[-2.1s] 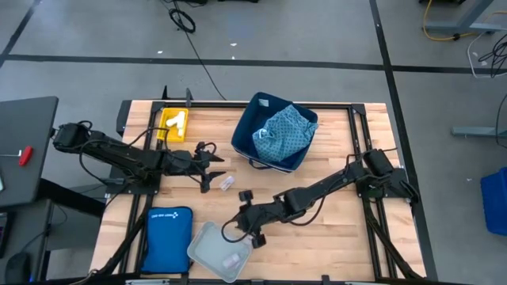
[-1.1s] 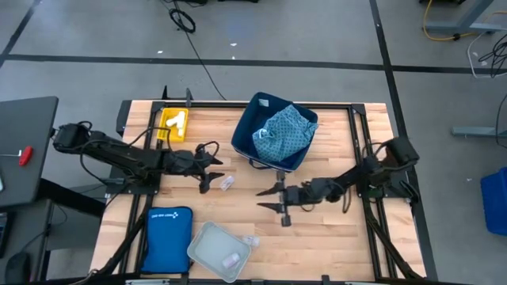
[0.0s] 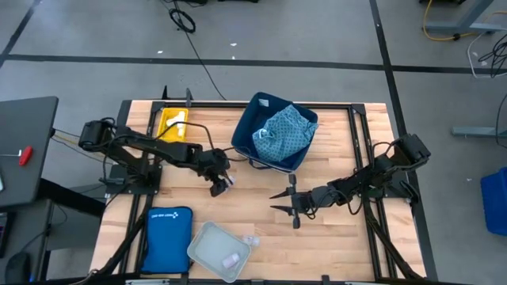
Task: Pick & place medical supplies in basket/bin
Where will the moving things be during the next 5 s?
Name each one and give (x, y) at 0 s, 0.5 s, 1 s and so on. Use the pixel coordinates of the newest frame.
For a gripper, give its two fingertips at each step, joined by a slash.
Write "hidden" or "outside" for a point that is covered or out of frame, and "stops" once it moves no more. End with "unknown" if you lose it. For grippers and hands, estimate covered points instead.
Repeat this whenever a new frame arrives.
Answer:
grey plastic tray: (219, 251) (219, 251) (219, 251) (219, 251) (219, 251) (219, 251) (220, 251) (221, 251) (221, 251) (222, 250) (221, 241)
small clear bottle with white label: (227, 183) (228, 182) (227, 187) (225, 200) (222, 225) (222, 237) (220, 243) (217, 251) (221, 248) (226, 244) (225, 245)
small bottle with lilac label: (231, 260) (231, 260) (231, 260) (231, 260) (231, 260) (231, 260) (231, 260) (231, 259) (231, 259) (231, 259) (235, 243)
robot's left gripper: (225, 175)/(228, 187) (226, 181)/(230, 191) (227, 182)/(229, 188) (229, 186)/(228, 194) (222, 222)/(217, 229) (222, 235)/(217, 242) (226, 231)/(215, 246) (231, 229)/(226, 236) (233, 220)/(231, 223) (225, 236)/(225, 236) (226, 225)/(226, 225)

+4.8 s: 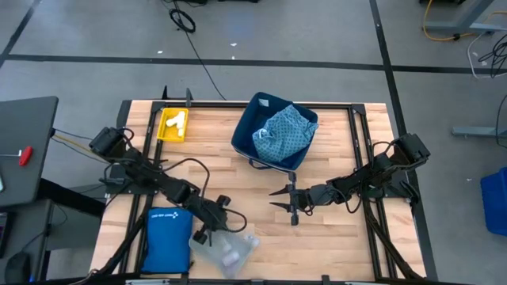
grey plastic tray: (223, 249) (220, 230) (222, 218) (224, 214) stops
small clear bottle with white label: (225, 245) hidden hidden hidden (234, 208) (233, 211) stops
small clear bottle with pink label: (252, 240) (262, 241) (257, 252) (251, 246) (257, 241) (261, 242) (261, 246) (260, 248) (259, 249) (258, 249) (254, 252)
small bottle with lilac label: (231, 258) (240, 225) (242, 216) stops
robot's left gripper: (227, 231)/(227, 231) (227, 217)/(227, 217) (229, 200)/(229, 200) (244, 190)/(244, 190) (242, 202)/(241, 206) (241, 212)/(238, 219) (241, 212)/(238, 218) (241, 212)/(238, 218) (243, 212)/(240, 219) (242, 208)/(239, 215) (214, 173)/(214, 180)
robot's right gripper: (269, 203)/(269, 195) (269, 203)/(269, 195) (270, 206)/(270, 198) (270, 220)/(268, 212) (273, 230)/(269, 217) (275, 233)/(271, 220) (267, 254)/(261, 240) (261, 254)/(258, 240) (260, 250)/(258, 242) (261, 252)/(259, 244) (256, 254)/(254, 246)

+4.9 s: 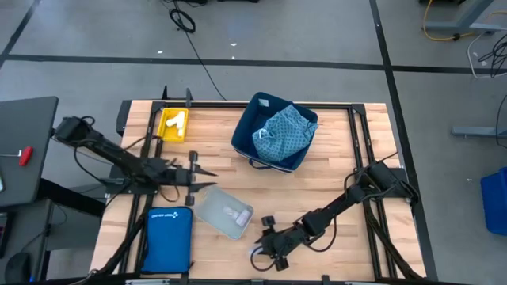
small clear bottle with pink label: (256, 250) (246, 261) (244, 251) (232, 225) (237, 207) (236, 208) (226, 210) (220, 211) stops
robot's left gripper: (218, 175)/(218, 182) (213, 169)/(213, 176) (213, 170)/(213, 177) (213, 170)/(213, 177) (213, 168)/(213, 175) (213, 168)/(213, 175) (213, 168)/(213, 175) (213, 169)/(213, 175) (213, 167)/(213, 173) (213, 164)/(214, 170) (214, 160)/(215, 166)
robot's right gripper: (258, 253)/(256, 245) (249, 265)/(246, 256) (246, 255)/(242, 246) (236, 230)/(234, 221) (234, 217)/(234, 209) (235, 221)/(233, 206) (225, 221)/(224, 216) (230, 221)/(230, 221) (276, 196)/(276, 196) (297, 187)/(297, 187) (303, 184)/(303, 184)

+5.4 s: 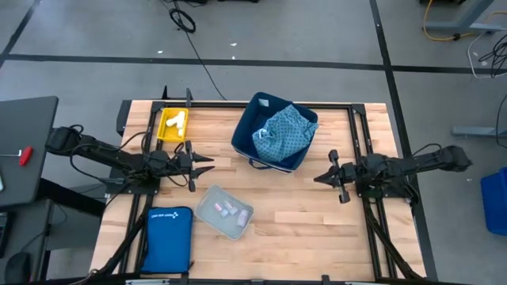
robot's left gripper: (214, 160)/(215, 167) (214, 160)/(215, 167) (214, 162)/(215, 168) (213, 160)/(213, 166) (205, 156)/(205, 162) (199, 161)/(198, 167) stops

